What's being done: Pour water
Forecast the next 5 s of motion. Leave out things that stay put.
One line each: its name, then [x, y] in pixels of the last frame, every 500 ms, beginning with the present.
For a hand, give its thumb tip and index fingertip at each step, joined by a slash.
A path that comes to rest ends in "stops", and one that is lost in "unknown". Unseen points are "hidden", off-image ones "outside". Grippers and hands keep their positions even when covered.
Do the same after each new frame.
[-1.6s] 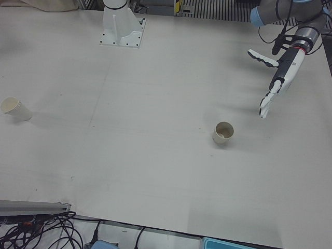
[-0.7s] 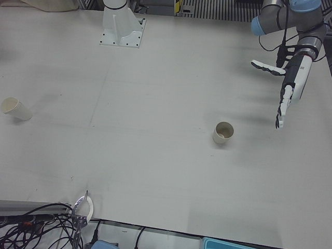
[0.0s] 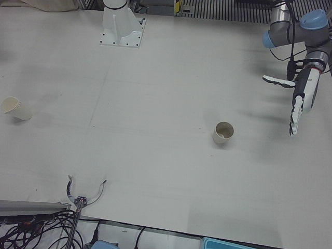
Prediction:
right robot hand: [263, 77]/[292, 126] [255, 87]/[279, 134] [247, 97]/[266, 142] [239, 106]/[253, 150] [232, 108]/[242, 152] [224, 110]/[231, 154] [219, 113]/[223, 153] [217, 117]/[218, 150] [215, 120]/[214, 146] [214, 122]/[211, 143] [213, 122]/[210, 141]

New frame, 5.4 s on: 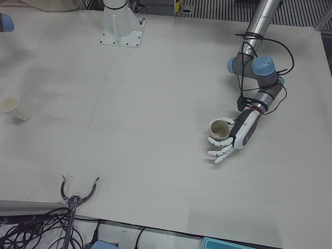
white paper cup with brownish interior: [219, 130] [223, 128] [226, 127] [227, 126] [228, 126] [228, 126] [228, 127] [229, 127] [230, 127] [229, 127] [208, 121]
right robot hand: [213, 121]/[209, 139] [215, 120]/[212, 136] [217, 120]/[215, 135] [218, 119]/[217, 135] [219, 119]/[217, 134] [219, 119]/[217, 134] [219, 120]/[218, 135] [220, 120]/[219, 135] [220, 120]/[219, 135] [220, 120]/[219, 135] [202, 113]/[197, 129]
left robot hand: outside outside [15, 89]/[0, 117] [20, 92]/[0, 118] [25, 94]/[0, 120] [28, 97]/[0, 121] [29, 97]/[0, 122] [30, 98]/[0, 122] [32, 98]/[10, 117] [34, 98]/[23, 109] outside

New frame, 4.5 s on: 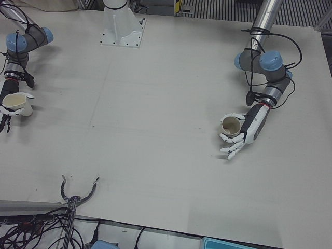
white paper cup with brownish interior: [230, 127] [209, 122] [187, 116] [145, 105] [109, 95] [90, 86] [72, 77] [66, 73] [65, 71] [65, 70] [77, 78]
white paper cup with cream interior: [18, 105] hidden hidden hidden hidden hidden [0, 51] [1, 46] [2, 40] [3, 33] hidden
right robot hand: [221, 120]/[220, 135] [203, 113]/[198, 129] [184, 106]/[176, 123] [145, 95]/[133, 112] [111, 85]/[97, 100] [93, 78]/[79, 91] [75, 71]/[60, 83] [69, 67]/[54, 79] [69, 66]/[54, 78] [68, 65]/[53, 77] [80, 71]/[65, 85]
left robot hand: [34, 98]/[23, 109] outside outside outside outside outside [8, 53]/[0, 59] [8, 51]/[0, 54] [9, 48]/[0, 48] [10, 45]/[0, 42] outside

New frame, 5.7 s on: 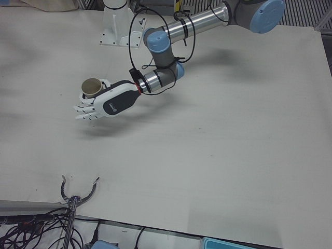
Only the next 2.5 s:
white paper cup with brownish interior: [92, 89] [163, 114] [230, 138] [239, 137] [246, 139] [239, 156]
white paper cup with cream interior: hidden hidden [40, 115] [60, 125] [78, 134] [85, 143]
right robot hand: [95, 80]/[80, 95] [159, 107]/[152, 121] [221, 131]/[221, 146] [229, 131]/[230, 145] [238, 131]/[240, 147] [242, 136]/[253, 166]

